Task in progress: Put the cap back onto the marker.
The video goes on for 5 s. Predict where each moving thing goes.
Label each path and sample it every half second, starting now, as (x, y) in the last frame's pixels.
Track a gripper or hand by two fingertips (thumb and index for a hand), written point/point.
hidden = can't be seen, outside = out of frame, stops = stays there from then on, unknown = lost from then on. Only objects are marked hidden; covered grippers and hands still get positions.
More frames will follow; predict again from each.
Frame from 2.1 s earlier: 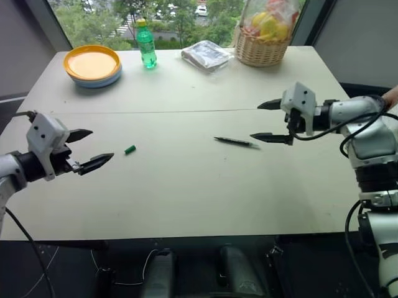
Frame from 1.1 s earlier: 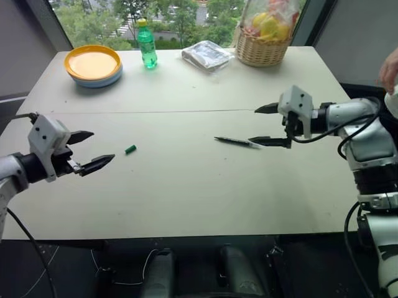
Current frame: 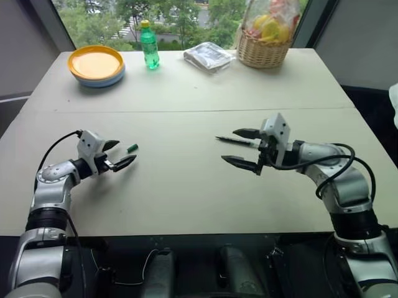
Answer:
green marker cap: (132, 148) (134, 148) (136, 148) (138, 149) (141, 152) (143, 156) (138, 159) (139, 157) (142, 151) (148, 146) (157, 145)
thin black marker: (237, 142) (237, 142) (237, 142) (237, 142) (237, 142) (237, 142) (237, 142) (235, 141) (230, 139) (223, 137) (217, 140)
left gripper: (120, 142)/(137, 155) (128, 143)/(143, 155) (134, 143)/(147, 154) (143, 147)/(145, 150) (147, 149)/(149, 153) (149, 152)/(151, 157) (144, 155)/(146, 160) (145, 153)/(147, 158) (148, 148)/(150, 152) (154, 143)/(155, 148) (163, 142)/(164, 147)
right gripper: (232, 132)/(221, 156) (233, 134)/(222, 159) (237, 133)/(226, 158) (239, 132)/(227, 157) (237, 128)/(226, 150) (236, 126)/(226, 144) (238, 133)/(228, 150) (237, 134)/(228, 149) (230, 135)/(226, 144) (221, 134)/(220, 139) (215, 138)/(215, 142)

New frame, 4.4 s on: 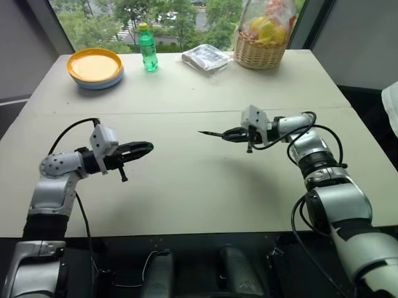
green marker cap: (146, 147) (155, 145) (164, 144) (169, 146) (170, 150) (170, 151) (170, 151) (171, 150) (173, 153) (174, 156) (172, 160)
thin black marker: (225, 136) (219, 140) (213, 143) (209, 145) (208, 146) (207, 147) (205, 148) (205, 149) (204, 151) (203, 155) (200, 157)
left gripper: (152, 143)/(154, 148) (161, 142)/(162, 147) (170, 141)/(171, 146) (174, 143)/(175, 148) (176, 148)/(176, 153) (176, 148)/(176, 153) (176, 148)/(176, 153) (177, 148)/(177, 153) (180, 151)/(180, 156) (180, 154)/(180, 159) (178, 158)/(178, 163)
right gripper: (223, 133)/(221, 138) (217, 137)/(216, 142) (211, 141)/(210, 146) (207, 143)/(207, 147) (206, 144)/(206, 149) (205, 144)/(205, 149) (204, 146)/(204, 150) (204, 147)/(204, 152) (203, 150)/(203, 154) (202, 152)/(203, 157) (200, 155)/(200, 159)

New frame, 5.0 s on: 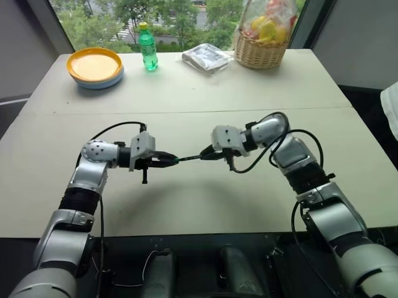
green marker cap: (172, 160) (172, 159) (172, 158) (172, 156) (172, 155) (172, 152) (171, 154) (170, 157) (169, 158) stops
thin black marker: (200, 157) (198, 156) (197, 155) (197, 153) (197, 152) (197, 150) (196, 152) (195, 154) (193, 155) stops
left gripper: (178, 158)/(178, 163) (177, 157)/(177, 161) (177, 156)/(177, 160) (177, 154)/(177, 158) (177, 153)/(177, 157) (177, 150)/(177, 155) (176, 151)/(176, 156) (175, 154)/(175, 159) (173, 155)/(173, 160) stops
right gripper: (200, 155)/(200, 159) (198, 154)/(199, 158) (197, 153)/(197, 157) (196, 151)/(197, 156) (196, 150)/(197, 155) (196, 148)/(197, 153) (196, 150)/(196, 154) (194, 152)/(195, 156) stops

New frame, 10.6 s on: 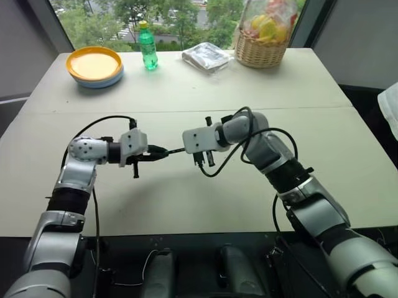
green marker cap: (164, 153) (163, 154) (164, 154) (165, 154) (165, 157) (164, 160) (166, 156) (167, 153) (165, 149) (171, 136) (196, 128)
thin black marker: (186, 149) (186, 150) (186, 150) (187, 151) (186, 153) (185, 155) (187, 151) (188, 148) (186, 144) (192, 132) (214, 129)
left gripper: (168, 150)/(169, 155) (167, 151)/(168, 156) (168, 151)/(168, 156) (169, 152)/(169, 157) (170, 154)/(170, 159) (169, 157)/(169, 161) (170, 153)/(171, 158) (171, 150)/(172, 155) (170, 145)/(172, 151) (160, 138)/(169, 156) (152, 134)/(167, 157)
right gripper: (187, 147)/(187, 151) (185, 147)/(186, 152) (185, 148)/(186, 152) (185, 149)/(186, 153) (185, 151)/(186, 155) (184, 153)/(185, 157) (185, 149)/(186, 154) (187, 146)/(187, 151) (185, 142)/(186, 146) (192, 130)/(192, 134) (214, 125)/(214, 133)
human hand: outside outside outside outside outside outside outside (391, 94)/(393, 107) (385, 98)/(384, 111) (383, 100)/(369, 112) (385, 97)/(369, 108)

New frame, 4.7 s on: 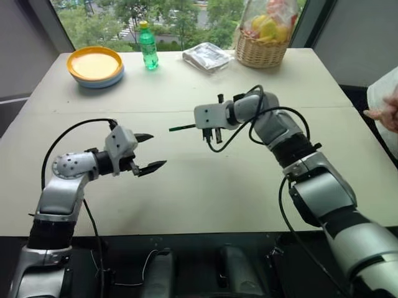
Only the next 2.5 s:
green marker cap: (175, 129) (210, 127) (244, 126) (267, 129) (271, 135) (276, 137)
thin black marker: (197, 125) (226, 131) (256, 136) (276, 145) (281, 154) (286, 153)
left gripper: (154, 136)/(167, 161) (150, 132)/(166, 154) (147, 129)/(165, 146) (149, 126)/(169, 142) (160, 114)/(179, 133) (169, 102)/(185, 124)
right gripper: (197, 124)/(197, 128) (226, 127)/(226, 136) (255, 130)/(255, 144) (274, 134)/(272, 151) (278, 138)/(268, 154) (280, 137)/(266, 154)
human hand: (384, 99)/(364, 112) (385, 95)/(372, 106) (385, 91)/(380, 99) (377, 92)/(374, 95) (364, 98)/(358, 96) (364, 101)/(359, 99)

